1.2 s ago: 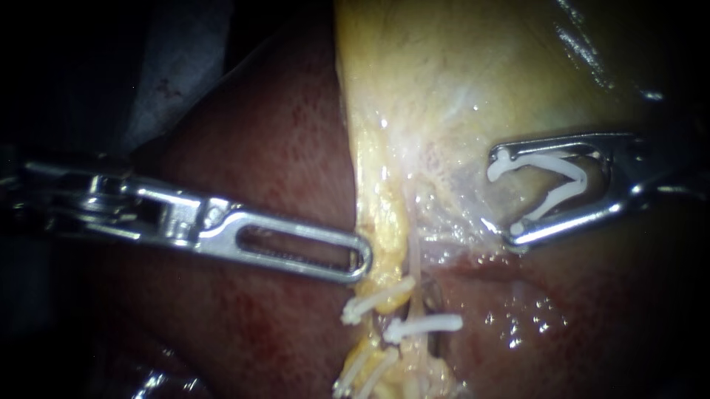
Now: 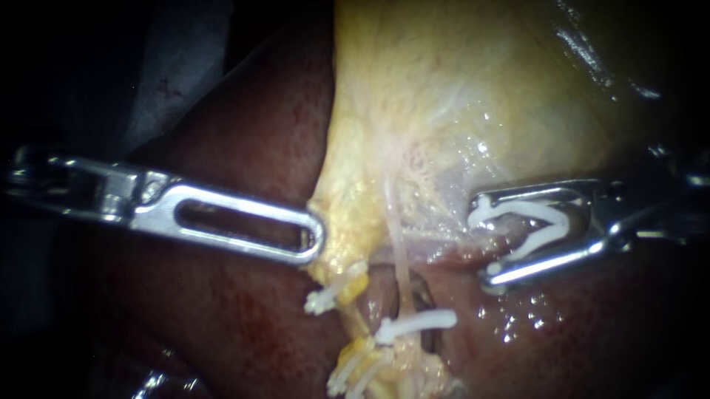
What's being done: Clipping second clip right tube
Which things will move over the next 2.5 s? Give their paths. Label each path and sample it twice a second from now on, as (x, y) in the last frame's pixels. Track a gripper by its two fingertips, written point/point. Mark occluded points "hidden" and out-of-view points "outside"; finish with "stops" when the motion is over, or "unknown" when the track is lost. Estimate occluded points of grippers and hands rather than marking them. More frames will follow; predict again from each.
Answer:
white surgical clip: (526, 235) (491, 268) (457, 295) (428, 293) (414, 302) (412, 309)
right gripper: (472, 201)/(485, 285) (441, 236)/(450, 316) (412, 264)/(417, 340) (385, 265)/(390, 337) (371, 290)/(373, 333) (371, 307)/(370, 330)

